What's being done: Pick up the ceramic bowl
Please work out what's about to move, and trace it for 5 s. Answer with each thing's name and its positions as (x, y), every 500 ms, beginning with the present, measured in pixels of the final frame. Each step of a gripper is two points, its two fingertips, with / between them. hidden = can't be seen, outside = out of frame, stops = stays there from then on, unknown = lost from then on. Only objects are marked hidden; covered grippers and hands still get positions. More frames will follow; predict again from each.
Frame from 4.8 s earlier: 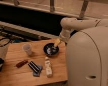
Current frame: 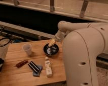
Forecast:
black ceramic bowl: (51, 50) (51, 50) (50, 50) (50, 50) (49, 50) (49, 50) (48, 50) stops
robot's right gripper: (49, 47)/(59, 44) (49, 47)/(59, 44) (50, 48)/(60, 45) (50, 49)/(60, 46) (49, 49)/(59, 46) (51, 49)/(58, 49) (51, 49)/(56, 49) (52, 50)/(54, 50) (52, 50)/(54, 49) (47, 48)/(54, 46) (49, 48)/(57, 45)

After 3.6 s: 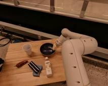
plastic drink bottle: (48, 68) (48, 68) (48, 68) (48, 68) (48, 68) (49, 69) (49, 69) (49, 69) (49, 70) (49, 70) (49, 71)
robot's right gripper: (52, 50)/(54, 50) (51, 50)/(54, 49) (47, 48)/(54, 45) (50, 48)/(58, 45) (51, 50)/(58, 49) (51, 52)/(57, 51) (52, 51)/(55, 51) (53, 50)/(54, 50) (53, 49)/(53, 49) stops

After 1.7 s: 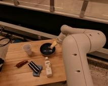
black ceramic bowl: (48, 50) (48, 50) (47, 50) (47, 50) (47, 50) (47, 51) (47, 51) (46, 51) stops
plastic drink bottle: (48, 68) (49, 68) (49, 69) (49, 69) (49, 70) (49, 70) (49, 71) (49, 71) (49, 72) (49, 72) (49, 72)
robot's right gripper: (51, 48)/(59, 46) (51, 51)/(58, 50) (51, 52)/(56, 51) (53, 51)/(54, 51) (53, 49)/(53, 49) (53, 49)/(53, 49) (52, 49)/(53, 49) (52, 49)/(53, 49) stops

